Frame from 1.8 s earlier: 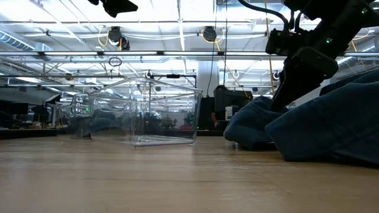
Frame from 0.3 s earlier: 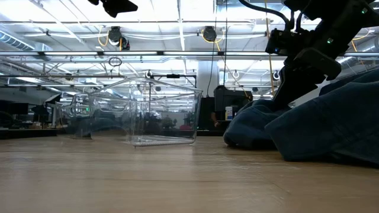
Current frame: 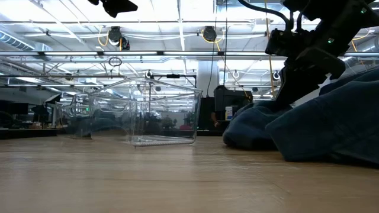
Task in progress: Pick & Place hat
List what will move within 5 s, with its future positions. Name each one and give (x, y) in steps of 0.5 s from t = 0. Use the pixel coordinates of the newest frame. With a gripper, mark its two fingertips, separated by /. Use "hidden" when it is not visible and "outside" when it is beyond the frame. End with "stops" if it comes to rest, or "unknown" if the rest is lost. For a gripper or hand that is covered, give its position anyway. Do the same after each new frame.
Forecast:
dark blue cap: (268, 124) (268, 124) (268, 124) (268, 122) (267, 119) (265, 115) (262, 110) (259, 102) (258, 86) (263, 63) (264, 46)
robot's right gripper: (271, 110)/(271, 110) (271, 110)/(271, 110) (271, 110)/(271, 110) (270, 108)/(270, 108) (268, 102)/(268, 102) (265, 93)/(265, 93) (262, 91)/(262, 91) (258, 80)/(258, 80) (258, 68)/(258, 68) (261, 47)/(261, 47) (263, 31)/(263, 31)

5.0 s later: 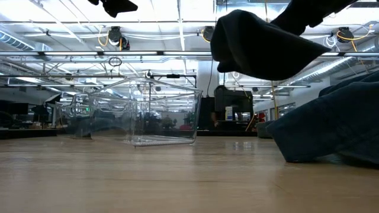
dark blue cap: (264, 46) (253, 21) (246, 28) (244, 23) (241, 18) (238, 17) (239, 16) (242, 12) stops
robot's right gripper: (263, 31)/(263, 31) (256, 3)/(256, 3) (250, 13)/(250, 13) (249, 8)/(249, 8) (247, 0)/(247, 0) (246, 4)/(246, 4) outside outside stops

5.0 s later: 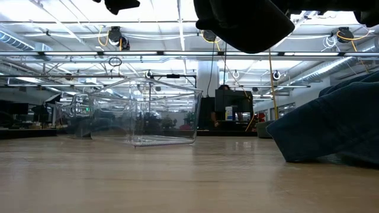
robot's left gripper: (140, 5)/outside (141, 3)/outside (145, 10)/outside (188, 20)/outside (203, 5)/outside (202, 9)/outside (198, 7)/outside (199, 10)/outside (197, 23)/outside (198, 19)/outside (206, 13)/outside

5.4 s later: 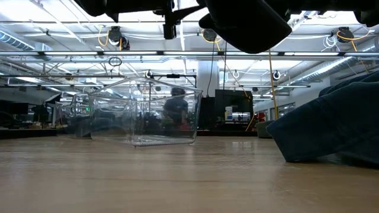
dark blue cap: (244, 14) (244, 14) (244, 15) (242, 19) (193, 24) (155, 31) (131, 31) (109, 38) (106, 44) (101, 60) (97, 73)
robot's left gripper: (207, 4)/outside (207, 5)/outside outside outside outside outside outside (120, 10)/(120, 10) (120, 17)/(119, 17) (112, 42)/(111, 42) (112, 43)/(111, 43)
robot's right gripper: outside outside outside outside outside/(246, 5) stops

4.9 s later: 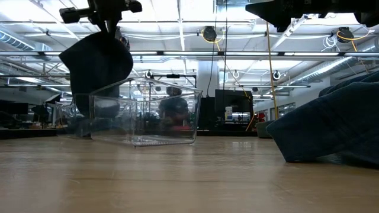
dark blue cap: (97, 73) (99, 72) (99, 73) (98, 76) (97, 82) (96, 87) (86, 110) (86, 112) (86, 113) (86, 115) (87, 118)
robot's left gripper: (111, 43)/(111, 44) (114, 40)/(114, 40) (114, 40)/(113, 40) (112, 46)/(111, 46) (109, 52)/(109, 52) (111, 59)/(109, 60) (112, 50)/(104, 56) (99, 64)/(97, 68) (84, 88)/(84, 88) (74, 113)/(75, 113) (74, 120)/(75, 121)

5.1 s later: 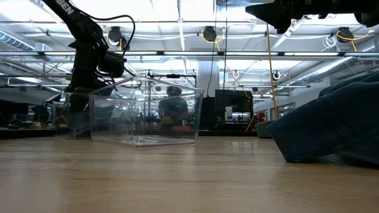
robot's left gripper: (74, 119)/(74, 119) (81, 98)/(81, 98) (97, 105)/(97, 105) (89, 120)/(89, 121) (92, 102)/(93, 103) (107, 76)/(107, 76) (127, 1)/(126, 0) outside outside outside outside
robot's right gripper: outside/(246, 9) outside/(246, 9) outside/(246, 9) outside/(246, 9) outside/(246, 9) outside/(246, 9) outside/(245, 10) outside/(245, 10) outside outside/(329, 22) outside

